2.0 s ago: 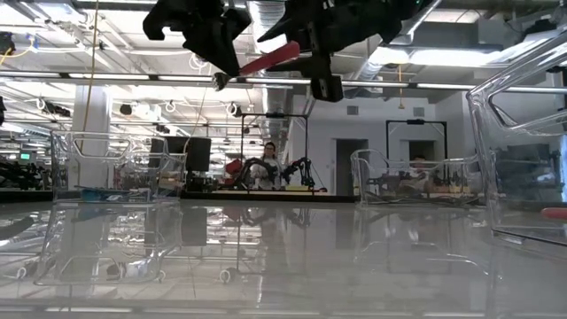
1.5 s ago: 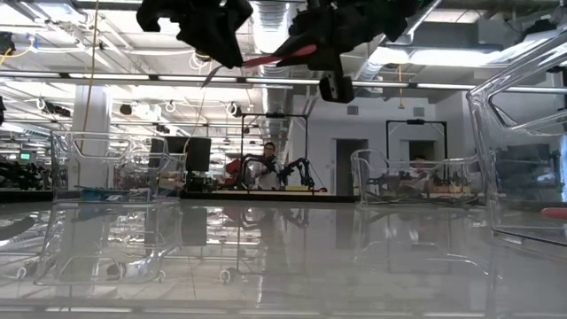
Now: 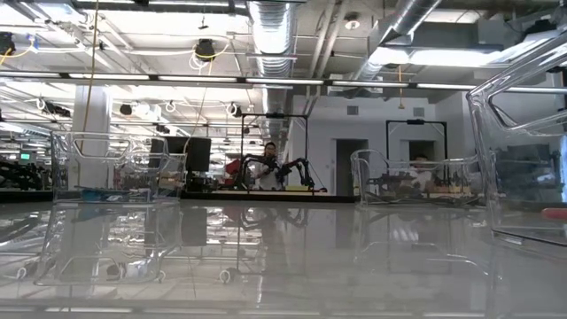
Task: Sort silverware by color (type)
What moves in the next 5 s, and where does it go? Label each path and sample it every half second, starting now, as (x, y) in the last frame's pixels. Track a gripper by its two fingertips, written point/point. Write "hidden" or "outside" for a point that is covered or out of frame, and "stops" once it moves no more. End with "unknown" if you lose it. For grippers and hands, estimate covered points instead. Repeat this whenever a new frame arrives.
robot's left gripper: outside (193, 0)/outside (192, 5)/outside (197, 5)/outside outside outside outside outside outside outside (148, 57)/(148, 57)
robot's right gripper: outside outside outside outside outside outside outside outside outside (355, 10)/(355, 10) (375, 68)/(375, 68)

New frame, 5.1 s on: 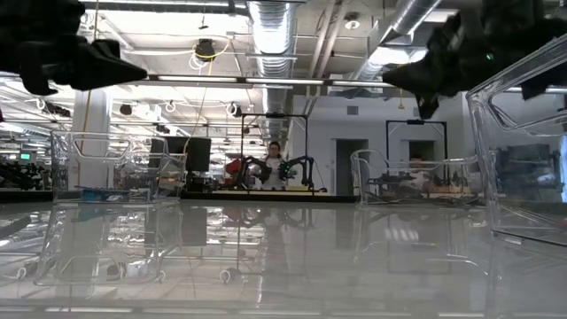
robot's left gripper: (150, 67)/(150, 67) (153, 83)/(153, 83) (153, 81)/(152, 81) (152, 77)/(152, 77) (152, 77)/(152, 77) (154, 81)/(154, 81) (153, 89)/(153, 89) stops
robot's right gripper: (379, 73)/(379, 74) (394, 98)/(394, 98) (395, 97)/(393, 102) (395, 96)/(394, 99) (396, 96)/(394, 100) (396, 97)/(394, 101) (398, 115)/(397, 118) (403, 84)/(402, 85) (439, 92)/(439, 92) (450, 107)/(450, 108) (442, 105)/(441, 105)

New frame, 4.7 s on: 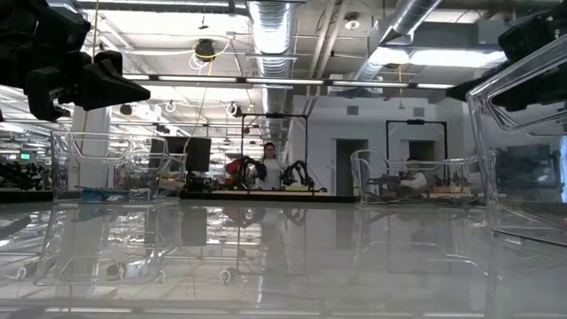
robot's left gripper: (154, 89)/(154, 89) (154, 89)/(154, 89) (154, 89)/(154, 89) (149, 88)/(149, 88) (149, 89)/(149, 89) (150, 74)/(150, 74) (150, 78)/(150, 78) (155, 85)/(155, 85) (155, 86)/(155, 86) (155, 86)/(155, 86) (157, 91)/(157, 91)
robot's right gripper: (448, 99)/(448, 99) (441, 116)/(440, 116) stops

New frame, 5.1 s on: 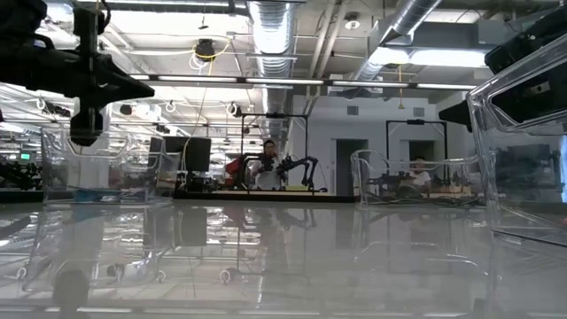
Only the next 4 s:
robot's left gripper: (157, 90)/(157, 90) (157, 92)/(157, 92) (138, 75)/(138, 75) (141, 76)/(141, 76) stops

